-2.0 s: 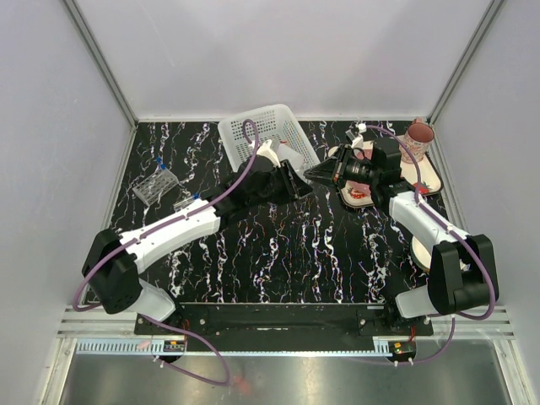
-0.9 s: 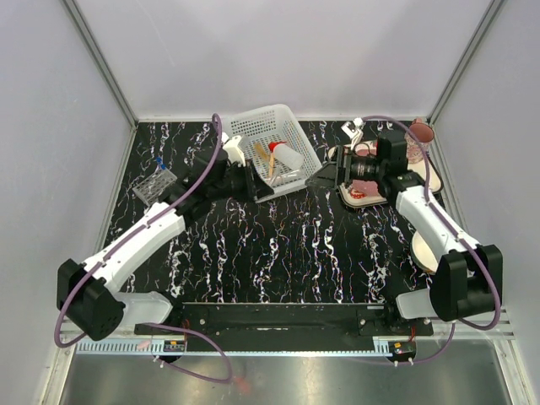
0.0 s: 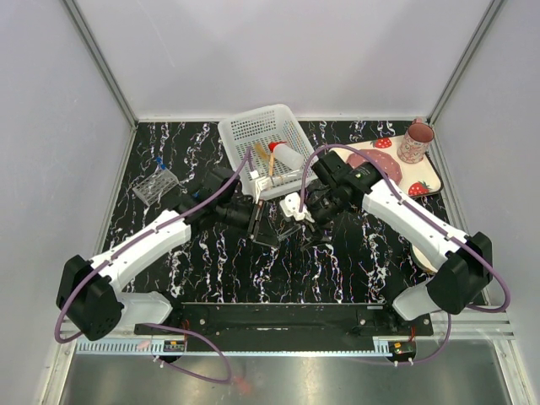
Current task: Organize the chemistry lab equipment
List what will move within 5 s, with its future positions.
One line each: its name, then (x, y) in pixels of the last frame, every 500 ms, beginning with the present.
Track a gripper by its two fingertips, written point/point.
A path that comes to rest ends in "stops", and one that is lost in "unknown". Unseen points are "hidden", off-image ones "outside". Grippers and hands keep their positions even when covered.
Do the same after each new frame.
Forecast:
blue-capped test tube: (285, 235) (283, 234) (274, 222) (269, 211) (270, 211) (270, 212) (259, 209) (244, 203) hidden hidden hidden
left gripper: (280, 246)/(279, 240) (277, 240)/(276, 235) (267, 223)/(266, 219) (263, 211)/(261, 206) (270, 209)/(268, 205) (271, 209)/(269, 205) (258, 207)/(256, 203) (215, 194)/(214, 190) (172, 180)/(169, 177) (161, 170)/(158, 168) (161, 166)/(158, 163)
right gripper: (305, 247)/(295, 230) (295, 238)/(293, 232) (286, 231)/(286, 226) (278, 224)/(279, 219) (278, 224)/(278, 219) (278, 226)/(278, 220) (286, 225)/(288, 214) (304, 223)/(311, 202) (318, 224)/(326, 202) (322, 229)/(328, 206) (322, 231)/(329, 208)

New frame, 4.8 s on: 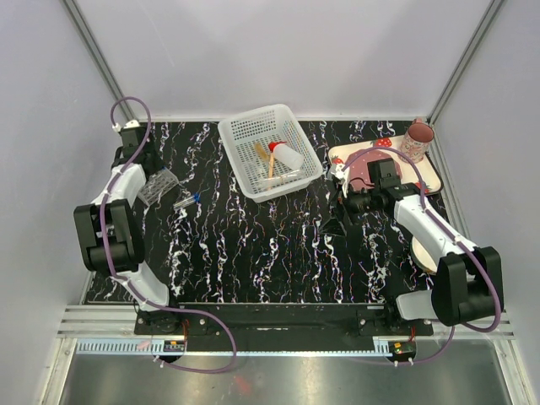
left gripper: (161, 166)/(158, 164) (162, 165)/(159, 163) (165, 165)/(162, 163) (166, 165)/(163, 163) (167, 165)/(164, 163) (167, 165)/(164, 163) (168, 166)/(165, 163) (166, 168)/(162, 165) (155, 171)/(151, 168) (149, 168)/(146, 166) (150, 163)/(146, 162)

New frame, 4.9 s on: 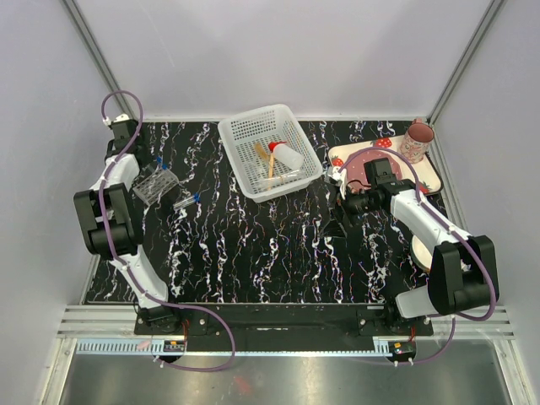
left gripper: (149, 164)/(146, 162) (152, 163)/(149, 161) (154, 162)/(150, 160) (155, 163)/(152, 161) (156, 164)/(153, 162) (161, 155)/(150, 142) (189, 177)/(178, 167) (206, 197)/(197, 191) (202, 199)/(196, 192) (200, 201)/(195, 194) (199, 203)/(195, 196)

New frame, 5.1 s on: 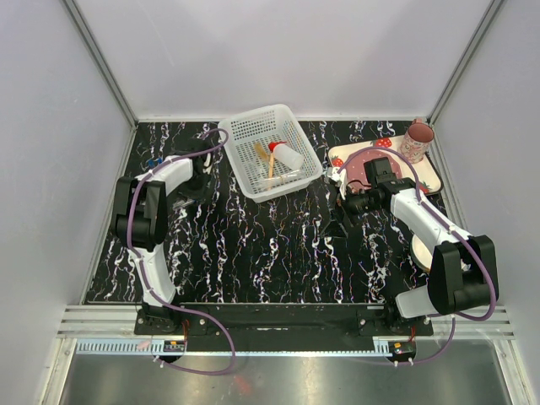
blue-capped test tube: (187, 204) (187, 204) (187, 204) (187, 206) (187, 207) (187, 211) (187, 216) stops
left gripper: (199, 203)/(195, 196) (195, 196)/(191, 190) (195, 196)/(191, 190) (195, 199)/(191, 193) (195, 201)/(190, 193) (194, 205)/(189, 194) (192, 210)/(187, 195) (192, 211)/(186, 196) (191, 207)/(186, 195) (184, 194)/(182, 190) (186, 194)/(183, 190)

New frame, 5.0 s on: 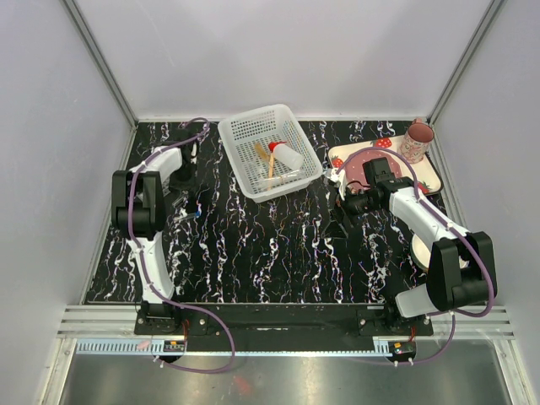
blue-capped test tube: (183, 196) (176, 193) (191, 191) (212, 191) (263, 205) (296, 202) (297, 206) (298, 212) (298, 220) stops
left gripper: (186, 194)/(183, 190) (180, 193)/(178, 189) (194, 192)/(192, 187) (214, 192)/(212, 188) (264, 207)/(263, 203) (297, 205)/(296, 201) (297, 205)/(295, 200) (297, 206)/(293, 199) (297, 210)/(294, 203) (298, 214)/(296, 209) (298, 215)/(296, 210)
right gripper: (323, 235)/(330, 210) (323, 235)/(330, 210) (321, 235)/(328, 211) (318, 236)/(324, 213) (300, 237)/(302, 220) (292, 220)/(296, 211) (293, 224)/(296, 219) (295, 230)/(297, 225) (296, 238)/(298, 233) stops

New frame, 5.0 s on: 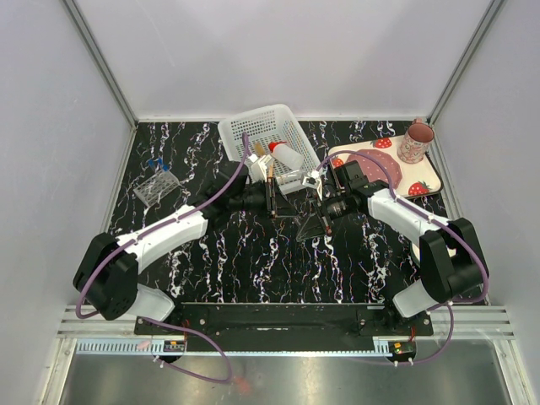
blue-capped test tube: (298, 223) (295, 225) hidden hidden hidden hidden hidden hidden (158, 174) hidden (158, 174)
left gripper: (298, 215)/(296, 210) (277, 213)/(276, 209) (193, 187)/(190, 184) (166, 172)/(162, 169) (161, 168)/(158, 165) (159, 166)/(155, 164) (159, 167)/(155, 164) (159, 167)/(155, 165) (162, 159)/(153, 149) (180, 170)/(169, 150) (195, 203)/(185, 191)
right gripper: (297, 240)/(298, 235) (299, 244)/(303, 225) (308, 236)/(318, 211) (310, 234)/(322, 208) (311, 235)/(322, 210) (311, 236)/(322, 211) (311, 237)/(322, 212) (311, 238)/(322, 213) stops

